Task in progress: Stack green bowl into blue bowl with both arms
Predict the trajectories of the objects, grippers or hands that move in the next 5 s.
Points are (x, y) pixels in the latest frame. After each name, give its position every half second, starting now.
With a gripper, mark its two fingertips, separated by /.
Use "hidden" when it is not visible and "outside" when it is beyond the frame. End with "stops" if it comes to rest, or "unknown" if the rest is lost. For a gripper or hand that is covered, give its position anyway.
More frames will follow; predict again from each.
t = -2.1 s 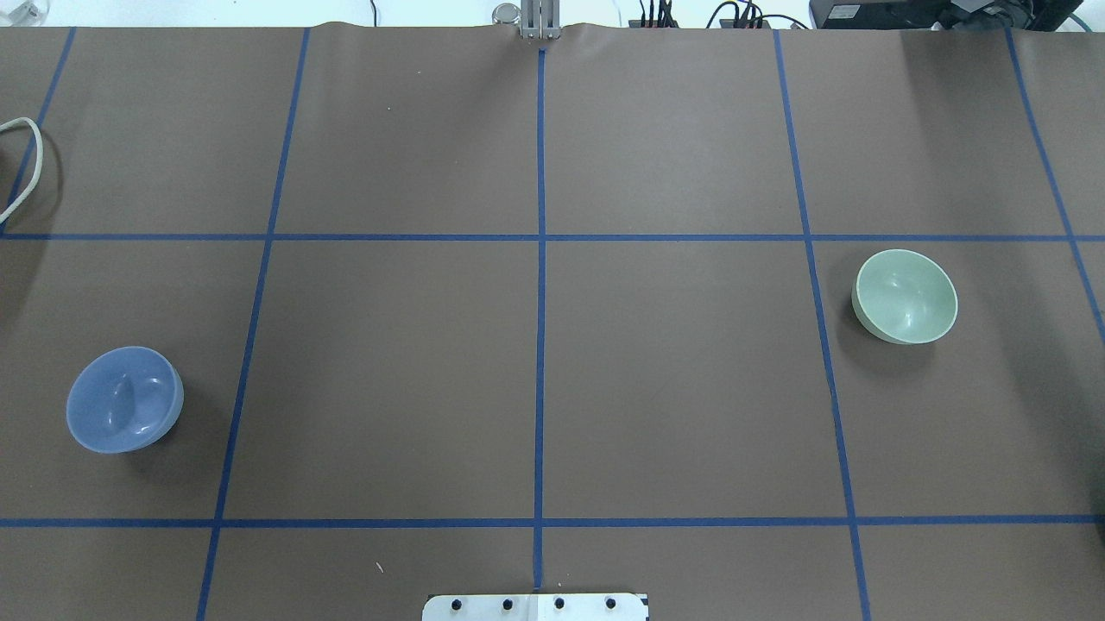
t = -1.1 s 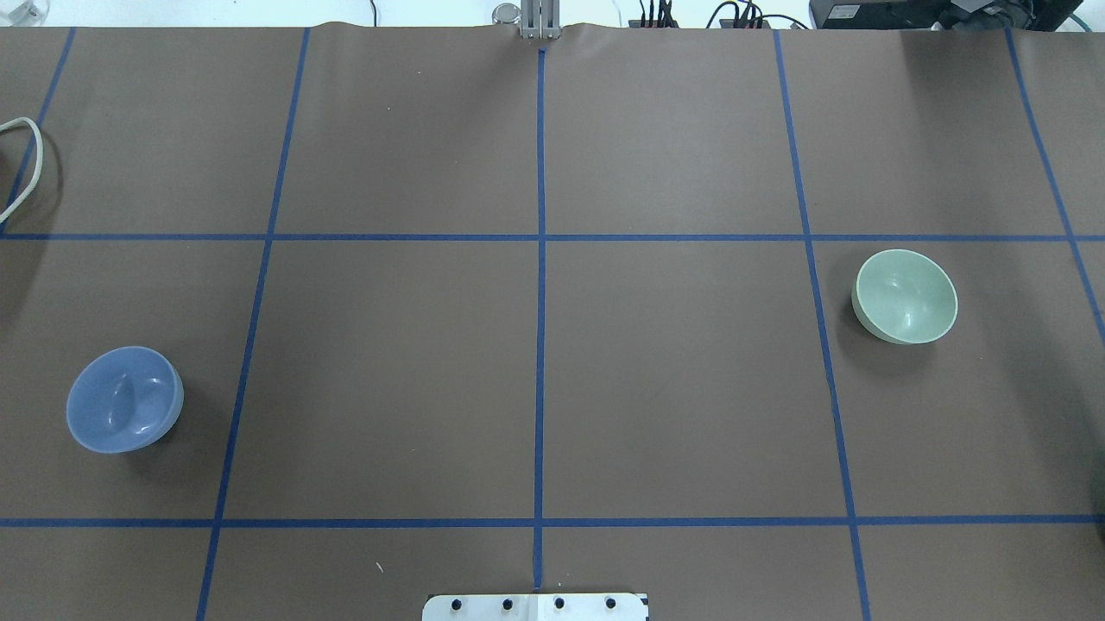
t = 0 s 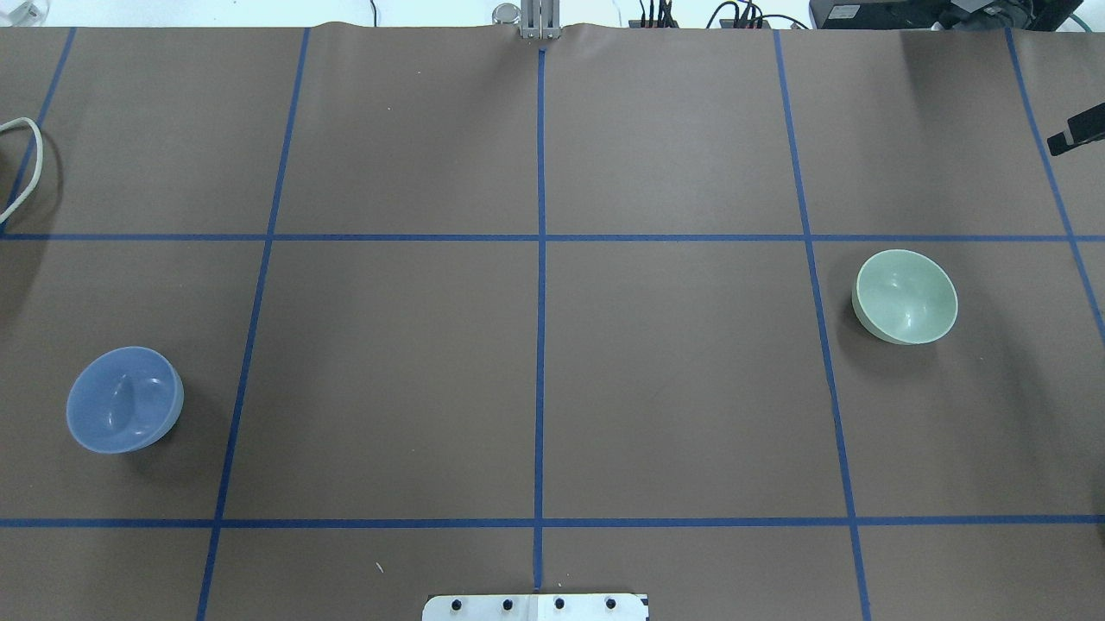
blue bowl: (124, 400) (124, 400) (124, 400) (124, 400) (124, 400) (124, 400) (146, 390) (190, 364) (296, 318) (409, 306) (482, 321)
robot's left gripper: outside outside/(52, 302) (32, 331)/(95, 335) (52, 358)/(114, 364) (59, 370)/(118, 377) (75, 373)/(117, 378) (100, 375)/(103, 375) (142, 363)/(145, 364) (263, 310)/(266, 309) (382, 317)/(385, 317) (439, 332)/(442, 331)
robot's right gripper: (1060, 146)/outside (1018, 166)/(1079, 155) (1010, 192)/(1070, 179) (1000, 199)/(1059, 185) (997, 200)/(1056, 186) (997, 200)/(1057, 186) (996, 199)/(1055, 185) (978, 218)/(1036, 204) (958, 245)/(1013, 230) (940, 268)/(993, 253) (936, 281)/(987, 265)

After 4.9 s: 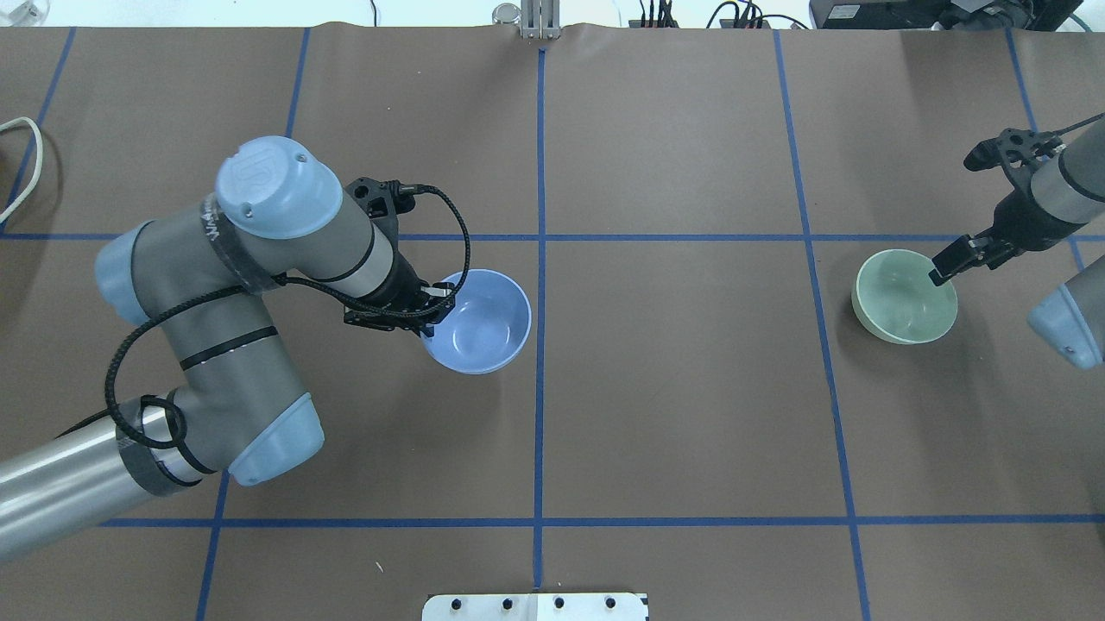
blue bowl: (477, 321) (516, 326) (529, 328) (534, 328) stops
green bowl: (905, 297) (905, 297) (907, 296) (902, 288) (887, 274) (861, 249) (850, 238) (765, 223) (672, 246) (598, 288) (557, 316)
robot's left gripper: (434, 331)/(437, 330) (466, 334)/(469, 333) (478, 336)/(481, 335) (485, 334)/(488, 334) (490, 336)/(493, 336) (496, 336)/(499, 335) (485, 335)/(508, 332) (374, 295)/(439, 292) (176, 230)/(242, 237) outside/(63, 221) outside
robot's right gripper: (936, 280)/(987, 265) (935, 285)/(984, 269) (937, 287)/(969, 277) (946, 286)/(949, 285) (925, 268)/(927, 267) (898, 244)/(900, 244) (881, 230)/(883, 229) (826, 213)/(829, 213) (729, 247)/(732, 247) (650, 294)/(653, 295) (609, 322)/(612, 323)

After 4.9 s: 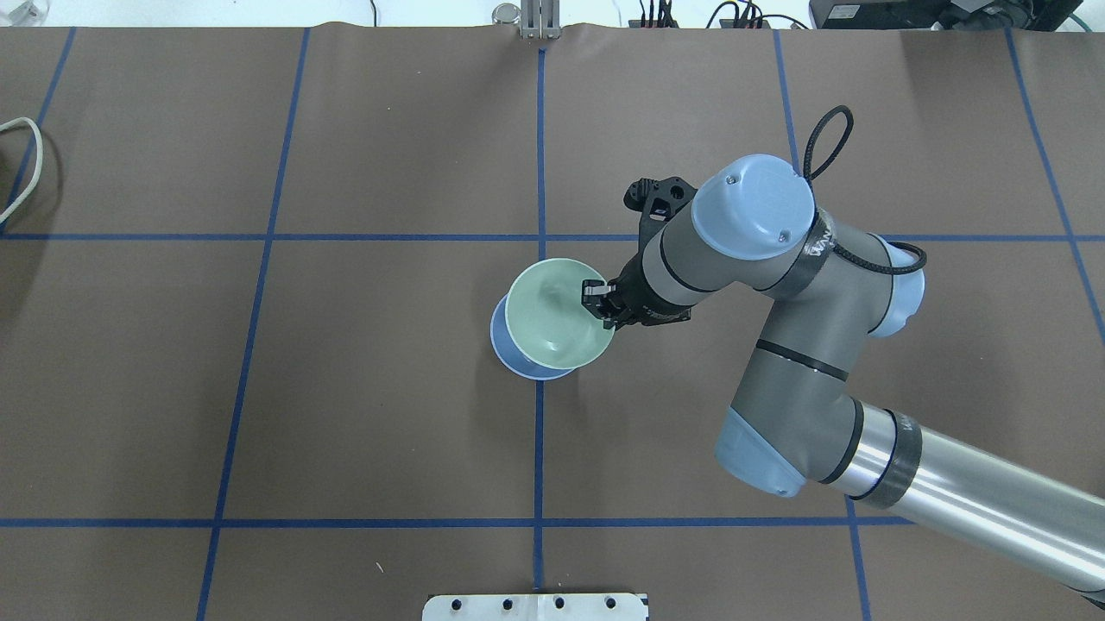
green bowl: (559, 314) (542, 328) (539, 327) (542, 319) (542, 316) (541, 317) (541, 318) stops
robot's right gripper: (614, 318)/(617, 318) (592, 338)/(595, 339) (587, 335)/(590, 335) (592, 326)/(595, 326) (590, 324)/(593, 325) (589, 324)/(592, 325) (588, 326)/(591, 327) (583, 324)/(594, 325) (563, 304)/(622, 310) (645, 189)/(711, 196) (836, 107)/(899, 111)

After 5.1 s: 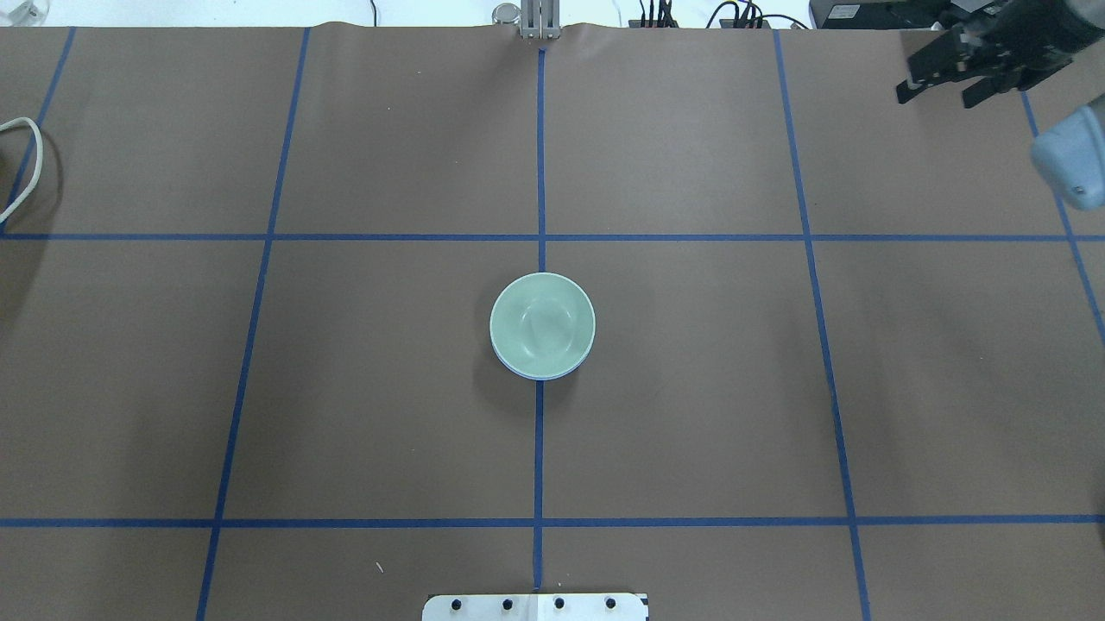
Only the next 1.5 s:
robot's right gripper: (867, 101)/(929, 104) (1034, 113)/(1095, 113) (1089, 129)/outside (1094, 133)/outside

